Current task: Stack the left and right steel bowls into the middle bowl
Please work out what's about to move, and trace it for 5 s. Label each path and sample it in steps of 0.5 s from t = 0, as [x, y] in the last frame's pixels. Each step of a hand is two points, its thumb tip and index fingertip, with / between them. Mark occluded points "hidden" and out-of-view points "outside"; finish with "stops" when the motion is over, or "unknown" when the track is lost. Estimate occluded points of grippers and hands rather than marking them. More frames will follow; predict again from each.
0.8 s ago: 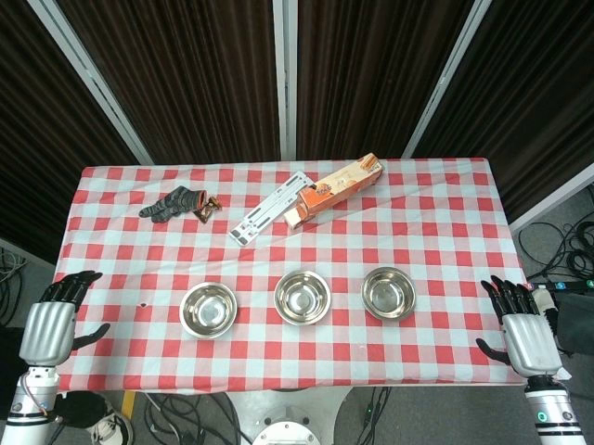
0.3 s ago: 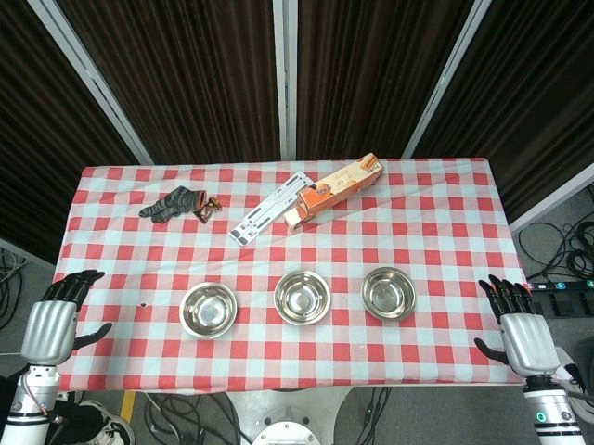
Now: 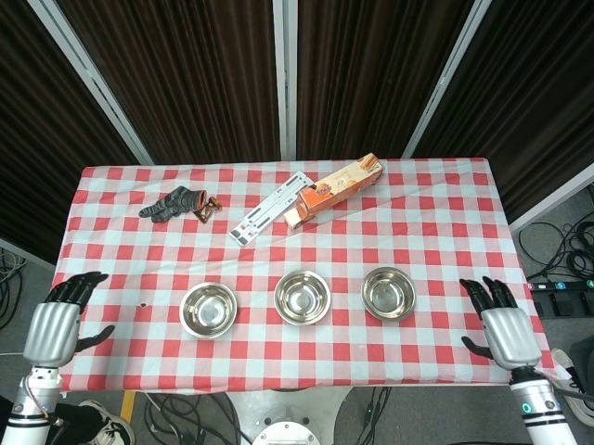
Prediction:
steel bowl: [388, 293] [388, 293] [388, 293] [389, 294] [391, 293] [353, 282] [321, 284] [304, 292] [301, 296] stops
left robot hand: [114, 326]/[109, 275] [110, 328]/[104, 275] [108, 328]/[100, 276] [107, 328]/[99, 276] [109, 328]/[100, 276] [101, 326]/[91, 274] [93, 324]/[80, 273] [90, 324]/[77, 273] [100, 328]/[90, 276] [129, 346]/[135, 294] [188, 352]/[208, 314]
right robot hand: [462, 337]/[459, 279] [418, 331]/[409, 289] [391, 325]/[381, 294] [385, 323]/[377, 295] [384, 321]/[377, 293] [349, 313]/[339, 285] [322, 316]/[308, 288] [315, 314]/[296, 281] [341, 319]/[310, 266] [361, 308]/[338, 247] [393, 295]/[381, 226]

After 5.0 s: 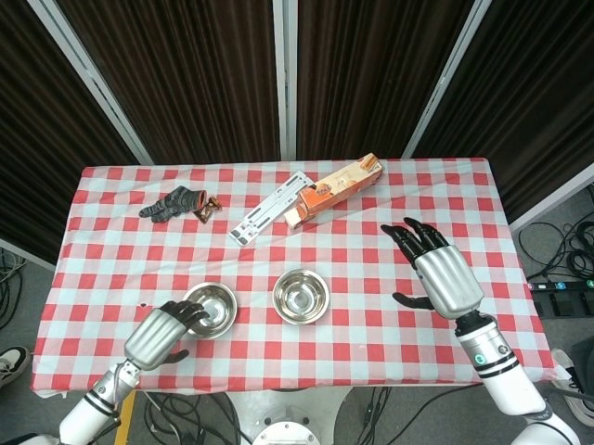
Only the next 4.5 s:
steel bowl: [208, 310] [208, 310] [208, 310] [216, 311] [229, 307] [247, 299] [281, 291] [297, 291] [302, 296] [302, 296]
left robot hand: [188, 352]/[208, 314] [194, 345]/[215, 315] [202, 339]/[221, 317] [211, 337]/[226, 320] [223, 334]/[239, 312] [244, 328]/[260, 301] [278, 318]/[291, 301] [288, 314]/[302, 296] [257, 289]/[270, 274] [157, 303]/[157, 261]
right robot hand: [393, 295]/[381, 226] [401, 293]/[392, 224] [410, 291]/[403, 222] [416, 290]/[411, 221] [421, 286]/[419, 216] [428, 281]/[430, 209] [438, 277]/[445, 203] [448, 274]/[458, 200] [450, 277]/[459, 204] [461, 324]/[461, 258]

